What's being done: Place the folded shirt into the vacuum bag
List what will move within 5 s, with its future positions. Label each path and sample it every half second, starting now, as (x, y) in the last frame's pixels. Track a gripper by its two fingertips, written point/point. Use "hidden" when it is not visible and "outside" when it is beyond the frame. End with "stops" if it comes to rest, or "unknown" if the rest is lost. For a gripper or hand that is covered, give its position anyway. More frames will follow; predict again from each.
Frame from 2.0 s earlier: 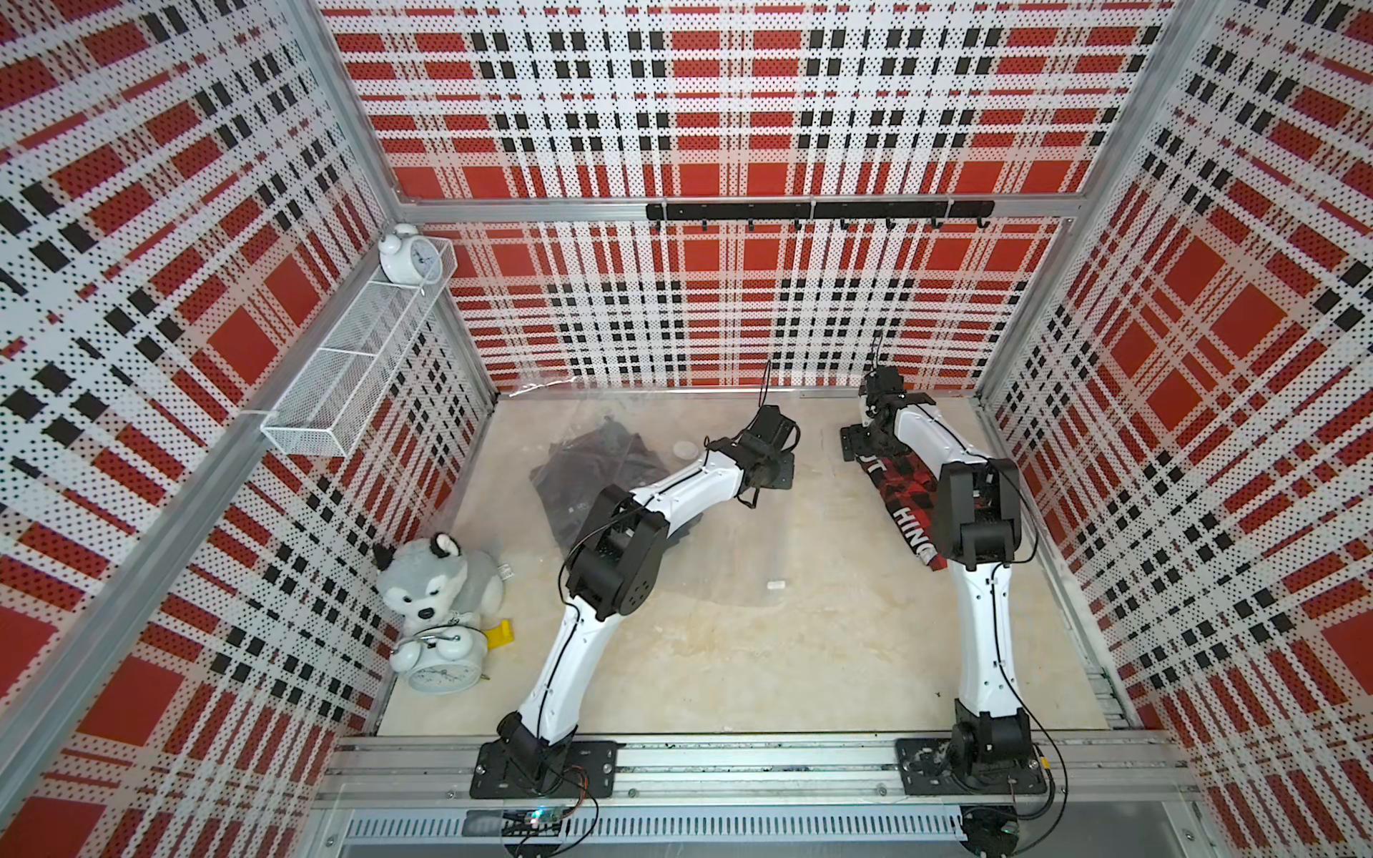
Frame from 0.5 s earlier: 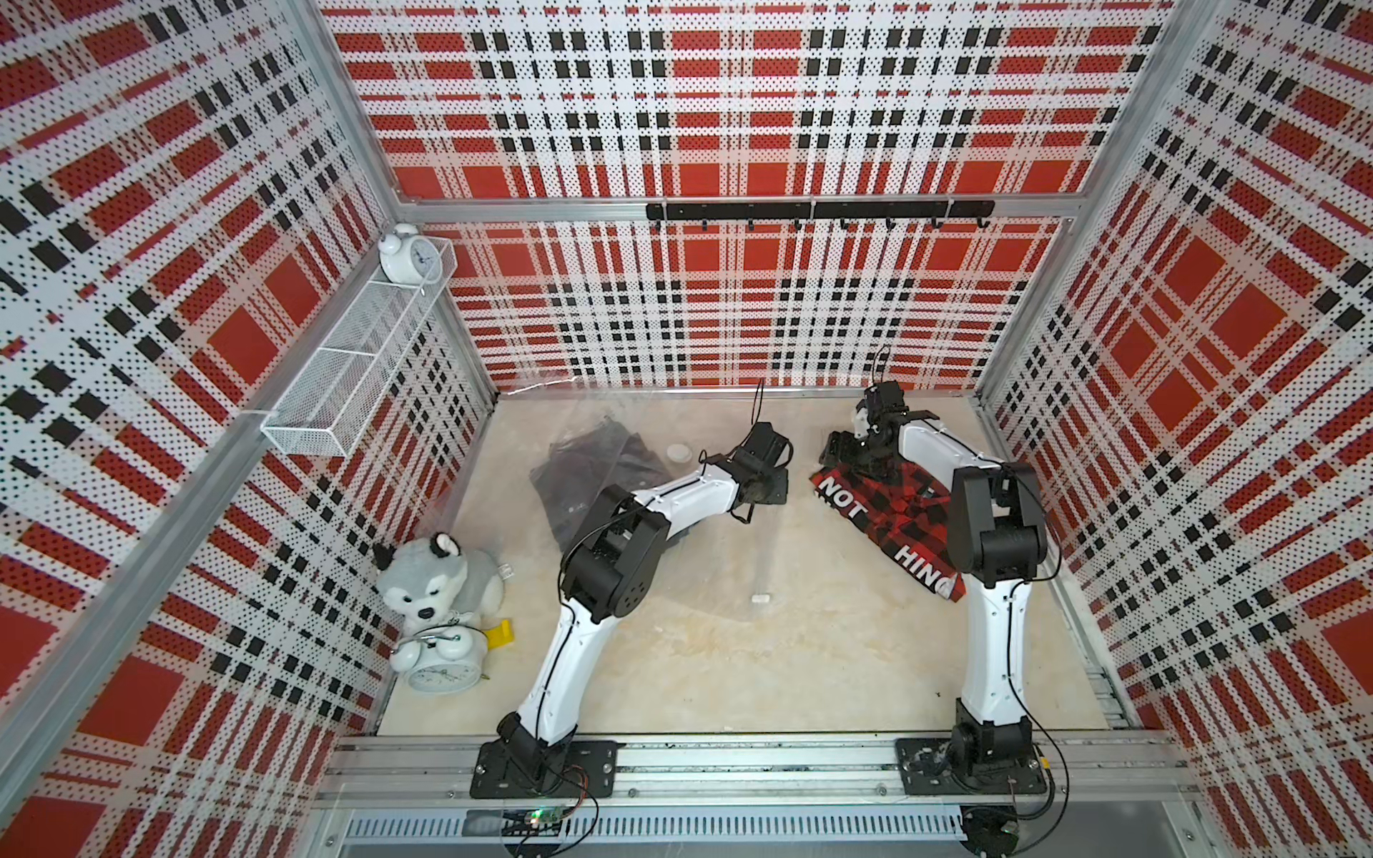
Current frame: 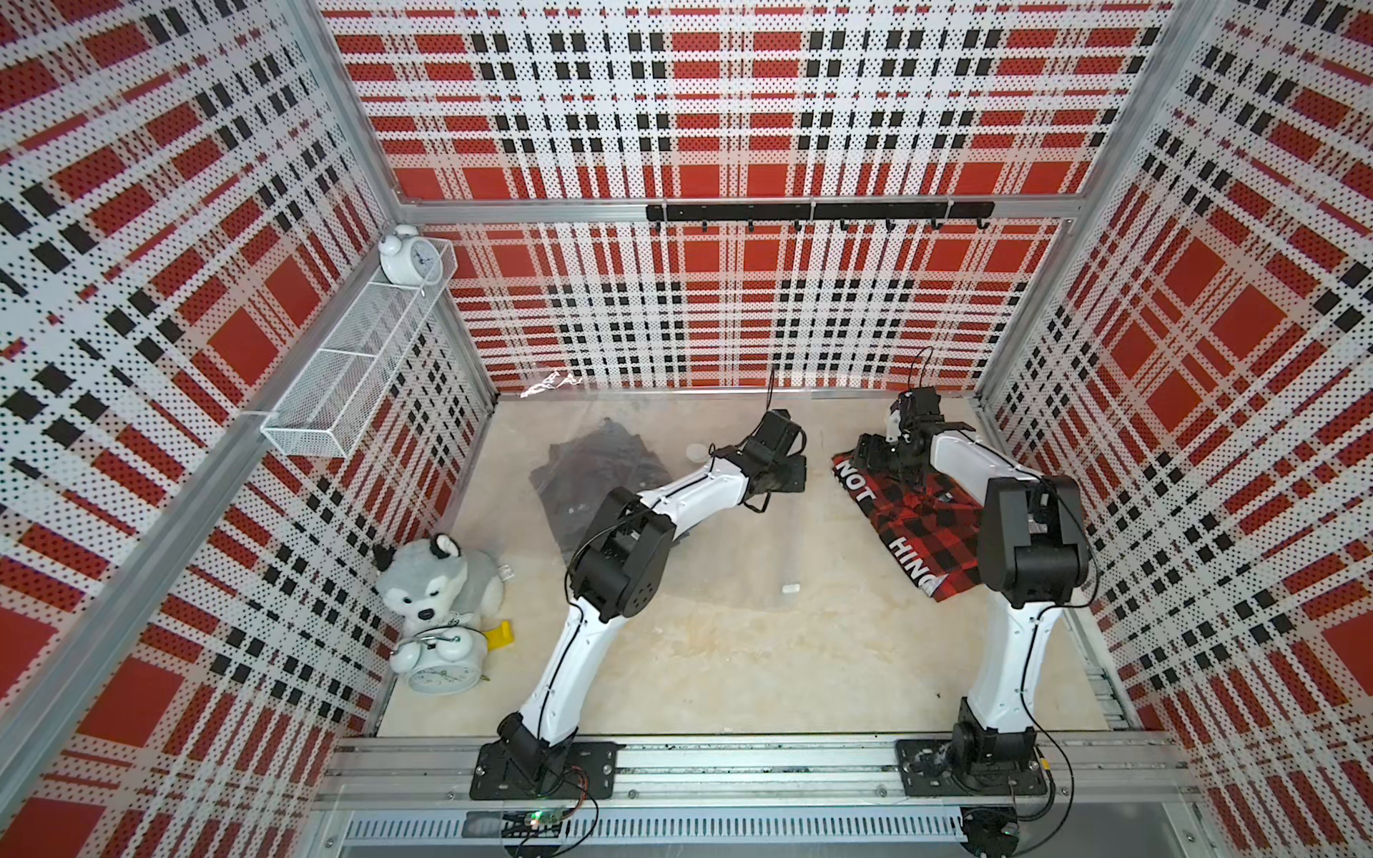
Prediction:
red and black plaid shirt: (918, 517) (914, 517) (918, 521) (925, 534) (927, 541) (908, 536) (891, 539) (892, 544) (892, 545) (888, 537) (886, 533)
robot's left gripper: (795, 476)/(796, 476) (800, 481)/(802, 481) (802, 486)/(804, 486) (820, 489)/(822, 488) (826, 491)/(827, 491) (824, 494)/(826, 494) (820, 503)/(822, 502) (821, 491)/(822, 491) stops
robot's right gripper: (850, 458)/(885, 470) (834, 458)/(873, 455) (846, 476)/(868, 473) (853, 484)/(860, 485) (862, 479)/(869, 480) (854, 464)/(860, 466) (825, 473)/(830, 476) (823, 483)/(829, 486) (824, 485)/(829, 488) (825, 480)/(830, 483) (823, 466)/(842, 478)

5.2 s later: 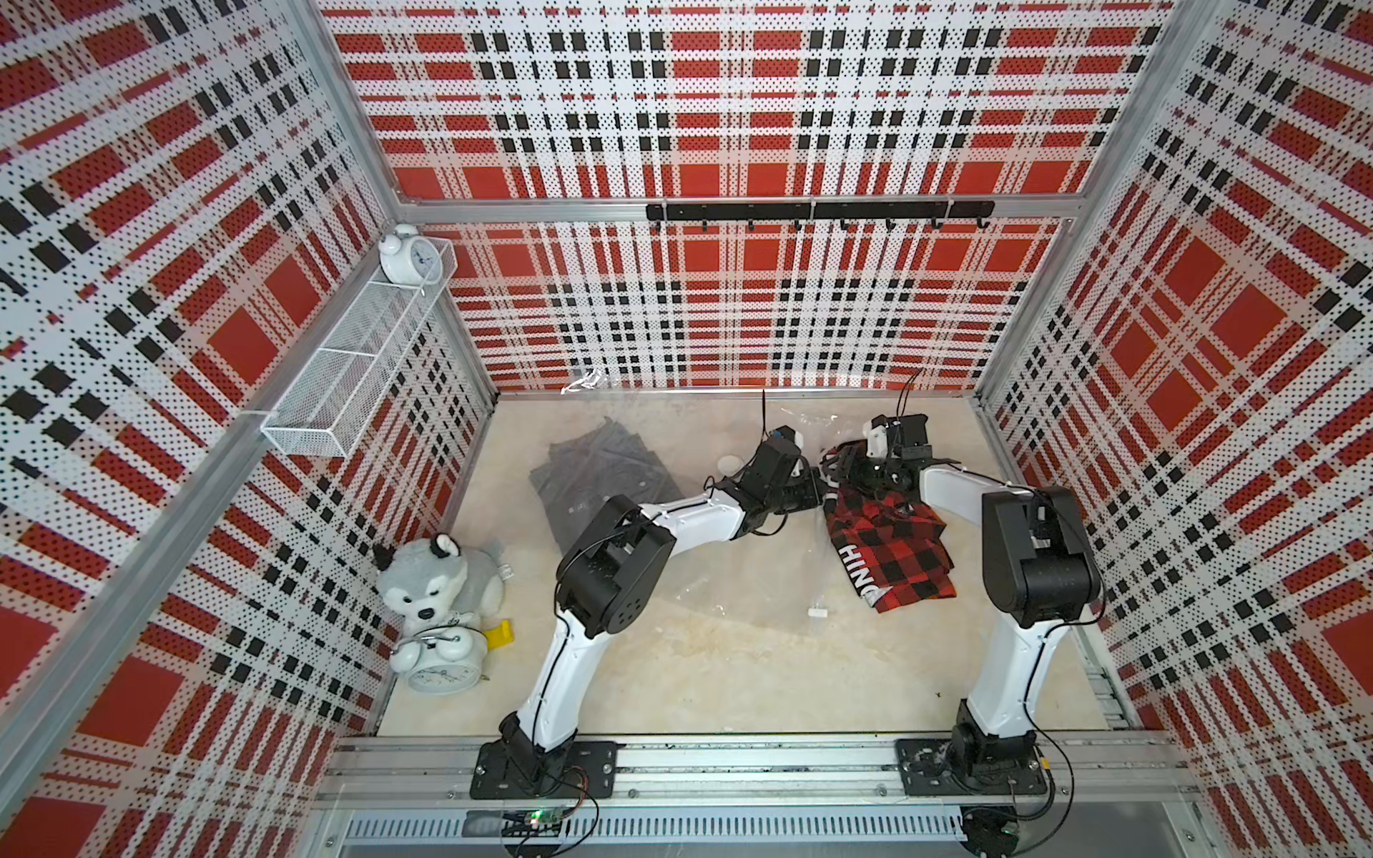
red and black plaid shirt: (886, 532) (886, 531) (884, 527) (884, 526) (883, 525) (877, 525) (865, 534) (859, 535) stops
robot's right gripper: (825, 466)/(843, 477) (817, 453)/(831, 466) (859, 490)/(890, 501) (850, 560)/(885, 562) (846, 570)/(879, 570) (855, 564)/(860, 564) (824, 554)/(828, 554) (802, 555)/(820, 558) (806, 547)/(828, 552) (820, 545)/(826, 547) (811, 564)/(817, 567)

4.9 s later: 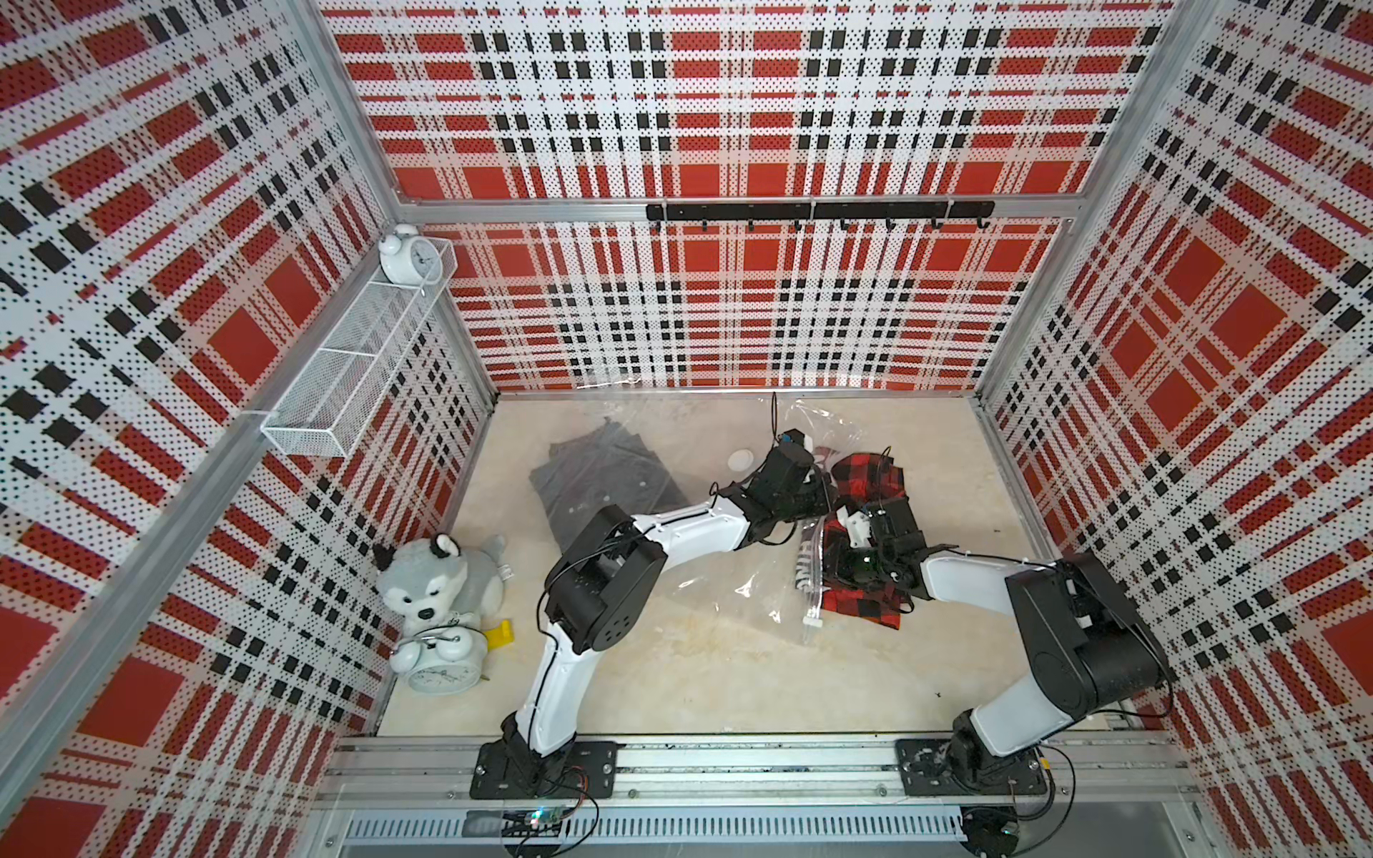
robot's right gripper: (810, 566)/(815, 569) (855, 532)/(886, 546) (879, 570)/(916, 595) (870, 578)/(877, 584) (853, 574)/(881, 592) (882, 504)/(919, 528) (896, 479)/(928, 504) (891, 476)/(920, 501) (875, 488)/(878, 490) (865, 478)/(867, 480) (865, 477)/(897, 502)

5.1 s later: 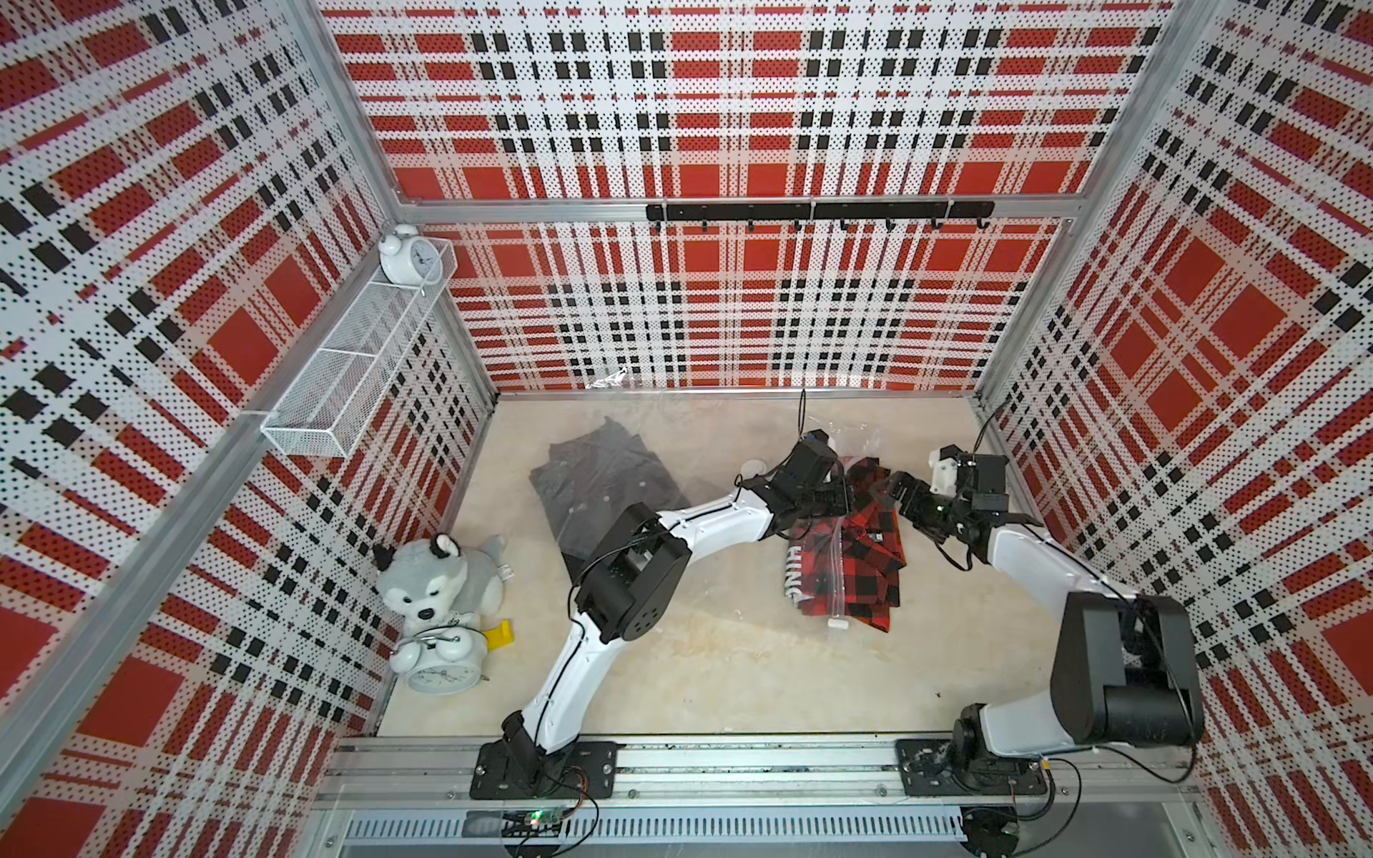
red and black plaid shirt: (847, 547) (847, 547) (842, 543) (834, 540) (832, 539) (836, 540) (837, 541) (831, 541) stops
robot's right gripper: (872, 488)/(908, 512) (870, 584)/(904, 605) (858, 596)/(866, 602) (833, 578)/(839, 584) (836, 558)/(861, 573) (845, 569)/(880, 590) (867, 570)/(907, 595) (854, 575)/(868, 585) (828, 562)/(834, 566) (832, 553)/(864, 573) (875, 517)/(906, 542)

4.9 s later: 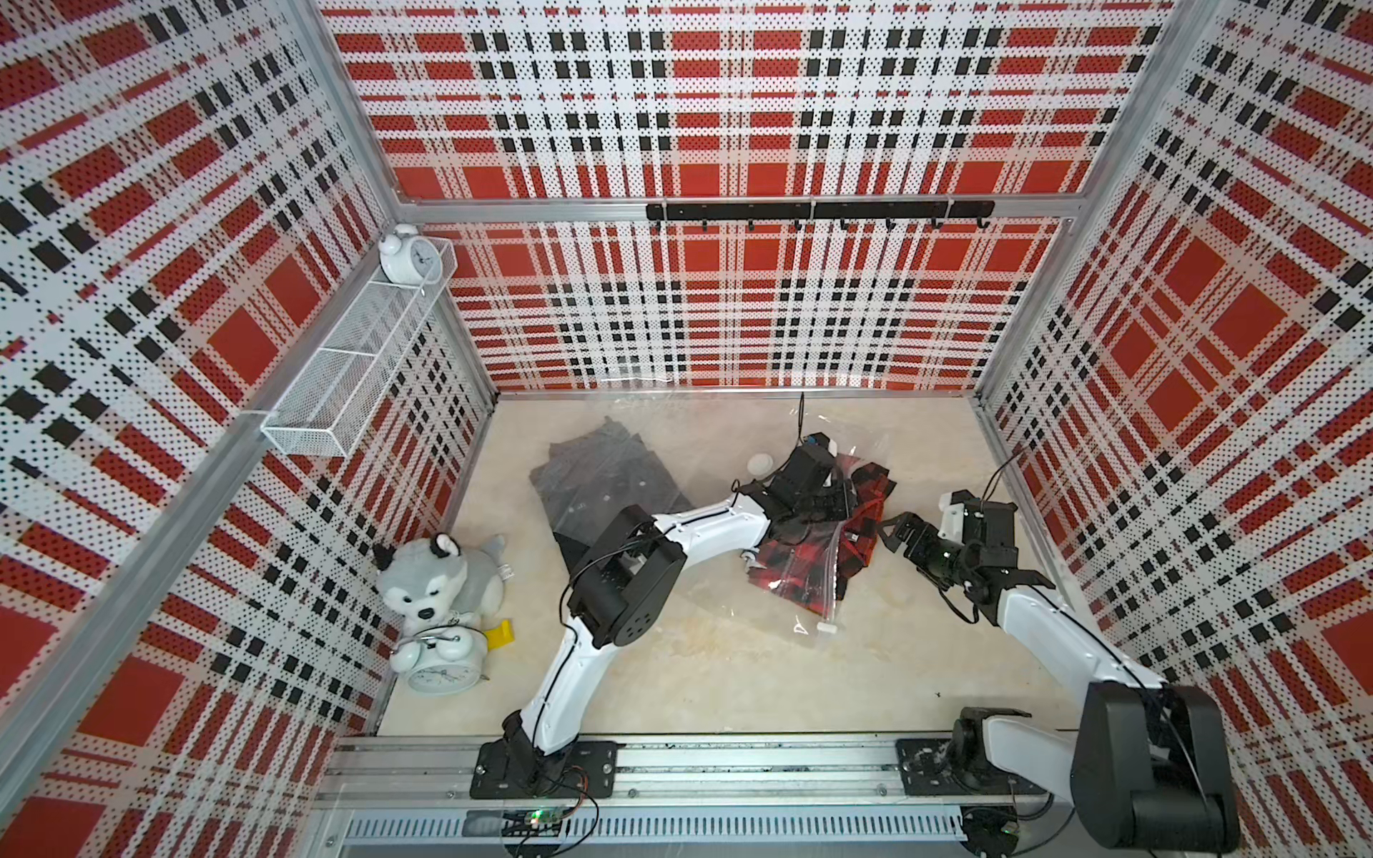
clear plastic vacuum bag: (697, 508) (708, 513) (712, 515) (723, 513) (727, 504) (729, 511) (738, 511) (747, 511) stops
robot's left gripper: (854, 501)/(856, 501) (865, 511)/(867, 511) (871, 517)/(873, 517) (882, 507)/(884, 507) (869, 483)/(870, 483) (876, 502)/(878, 502) (896, 515)/(898, 515) stops
robot's right gripper: (878, 527)/(911, 554) (870, 516)/(883, 529) (854, 506)/(858, 512) (844, 504)/(854, 520) (851, 549)/(876, 574) (843, 578)/(852, 588) (822, 553)/(825, 557) (807, 529)/(813, 540) (832, 531)/(850, 556) (865, 524)/(881, 544) (847, 497)/(855, 511)

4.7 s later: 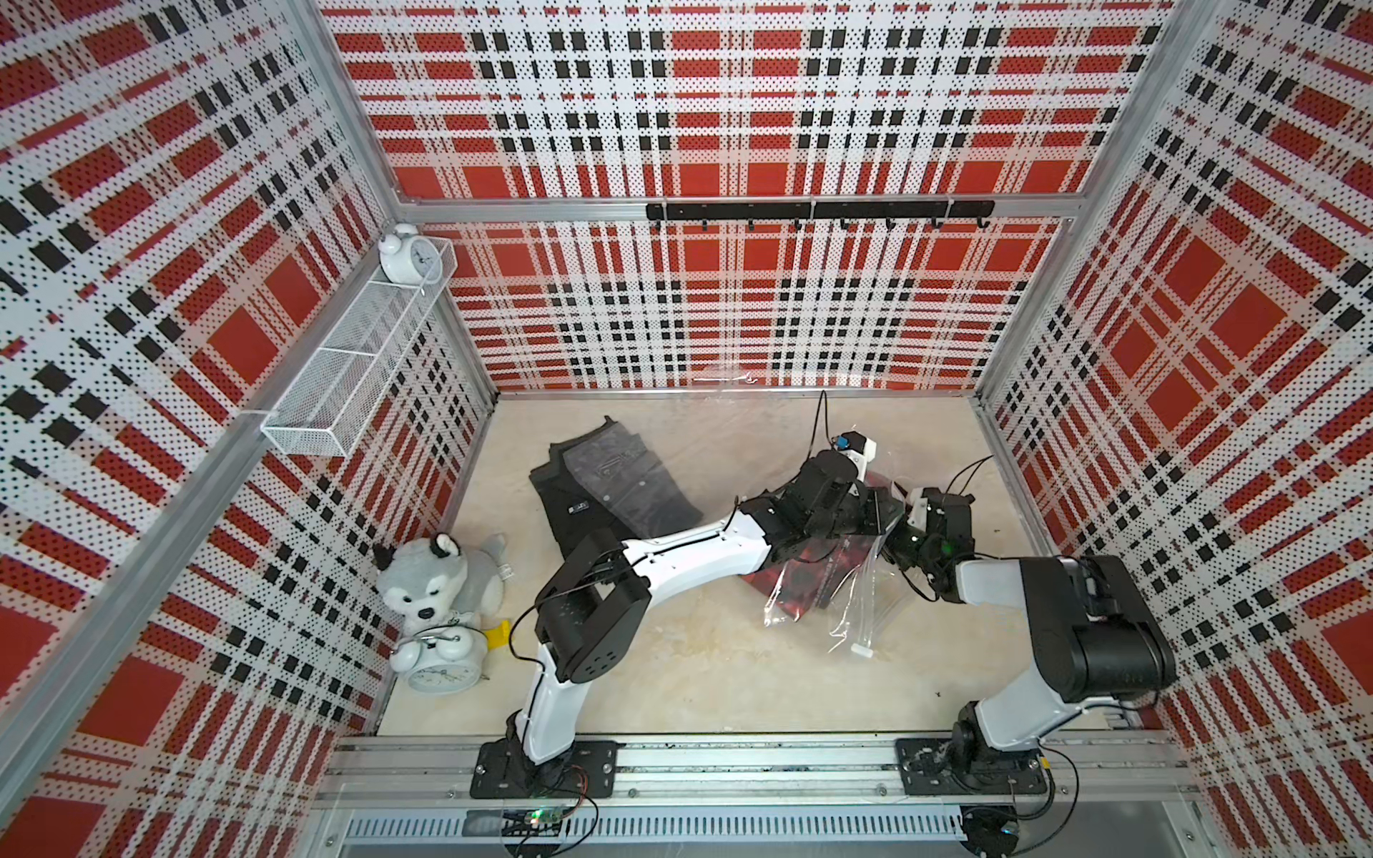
red and black plaid shirt: (820, 545) (817, 541) (815, 536) (813, 532) (808, 525) (785, 498) (777, 477) (797, 483) (831, 491) (806, 491) (792, 500)
clear plastic vacuum bag: (755, 515) (753, 511) (751, 506) (749, 502) (750, 495) (762, 471) (784, 440) (806, 438) (838, 427) (847, 419) (858, 425)
robot's left gripper: (901, 509)/(903, 509) (894, 498)/(896, 498) (870, 469)/(872, 469) (864, 462)/(865, 462) (859, 461)/(860, 461) (849, 389)/(851, 389) (854, 330)/(855, 330) (875, 319)/(877, 319) (888, 281)/(890, 281) (896, 267)/(897, 267) (920, 278)/(921, 279)
robot's right gripper: (859, 518)/(867, 529) (851, 496)/(867, 518) (902, 532)/(934, 564) (886, 575)/(908, 605) (879, 535)/(880, 536) (861, 443)/(862, 444) (880, 394)/(881, 396) (906, 383)/(906, 384) (925, 343)/(926, 344) (950, 340)/(950, 341) (979, 371)/(980, 372)

